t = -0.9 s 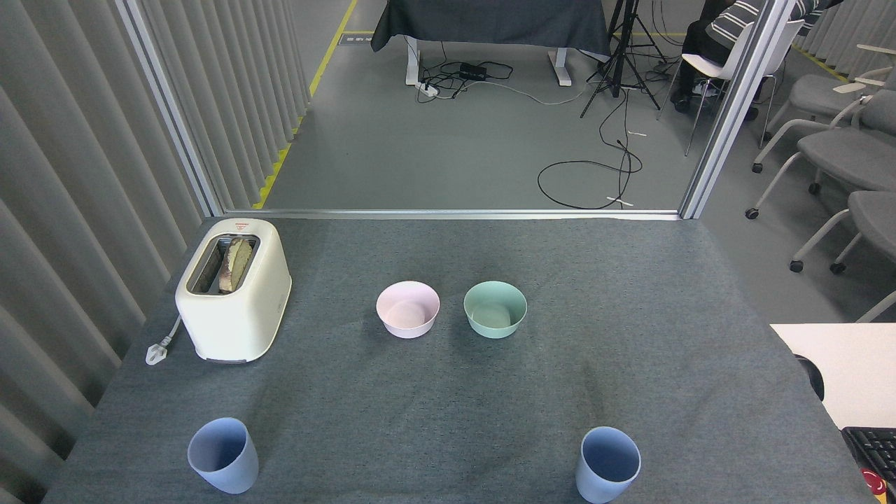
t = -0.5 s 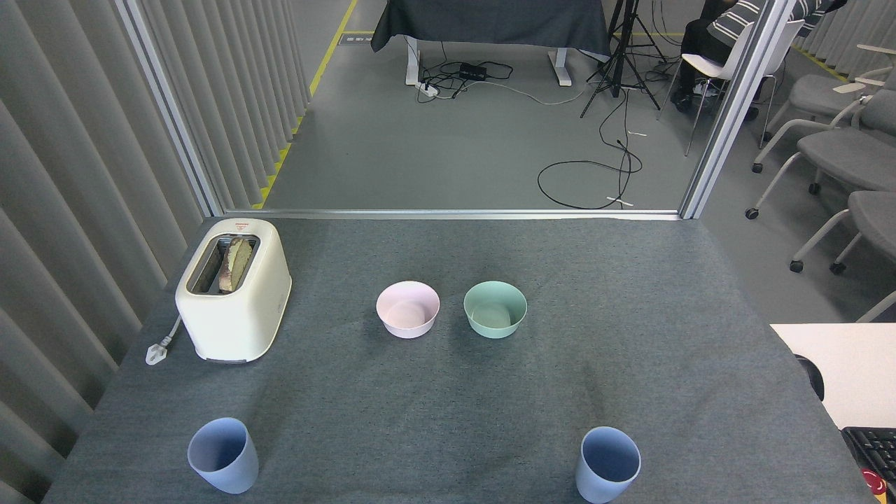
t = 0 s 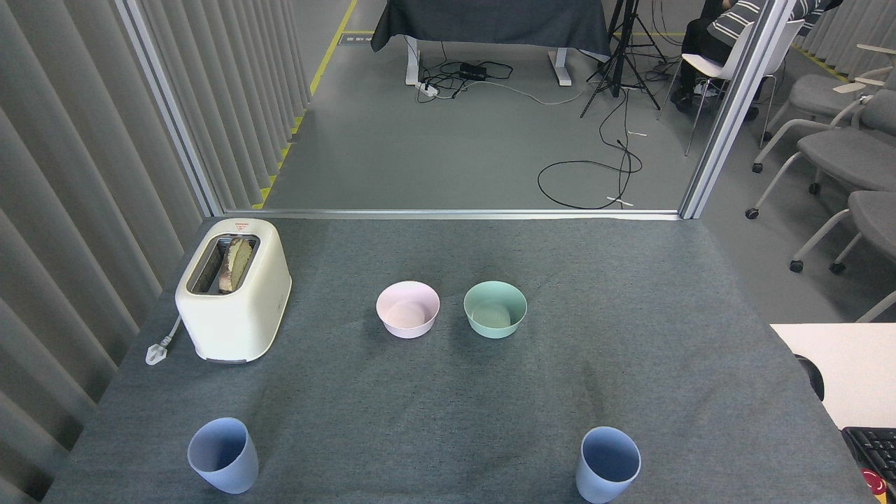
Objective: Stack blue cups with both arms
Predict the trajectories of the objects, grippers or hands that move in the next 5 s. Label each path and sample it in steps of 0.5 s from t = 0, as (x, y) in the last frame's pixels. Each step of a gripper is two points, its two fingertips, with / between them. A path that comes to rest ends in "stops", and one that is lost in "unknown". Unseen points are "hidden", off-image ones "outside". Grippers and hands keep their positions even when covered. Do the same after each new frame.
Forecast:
blue cup: (223, 455) (223, 455) (223, 455) (227, 448) (311, 435) (397, 432) (405, 443) stops
robot's left gripper: outside (195, 499)/(261, 487) (202, 476)/(265, 465) (224, 452)/(257, 447) (313, 415)/(344, 419) (407, 431)/(436, 440) (390, 440)/(444, 457) (380, 463)/(436, 478) outside outside outside
robot's right gripper: outside outside outside outside outside outside outside outside outside (656, 492)/(595, 501) (631, 469)/(572, 480)

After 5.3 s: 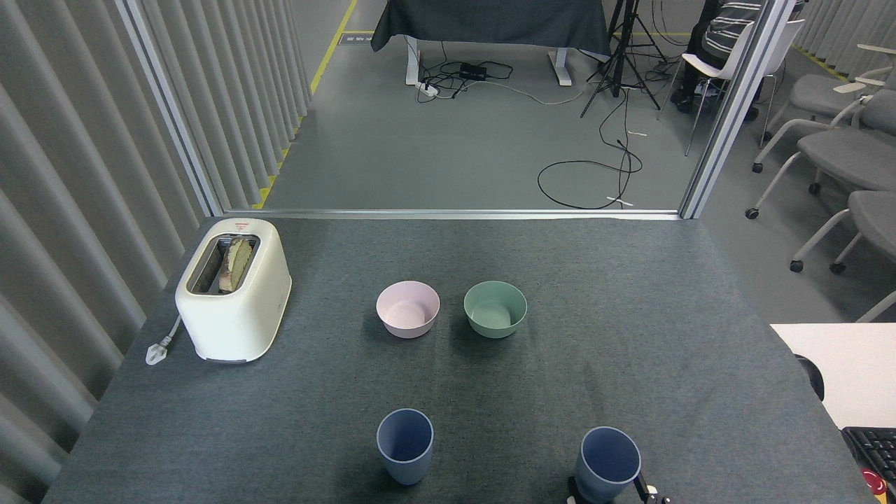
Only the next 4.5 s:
blue cup: (608, 463) (605, 461) (525, 397) (396, 385) (394, 404) (397, 411) (401, 420) stops
robot's right gripper: (628, 465)/(569, 475) (617, 455)/(573, 461) (535, 374)/(491, 384) (408, 371)/(361, 396) (411, 390)/(364, 415) (416, 397)/(367, 423) (432, 399)/(373, 428) (430, 344)/(365, 373) (585, 420)/(524, 432) outside

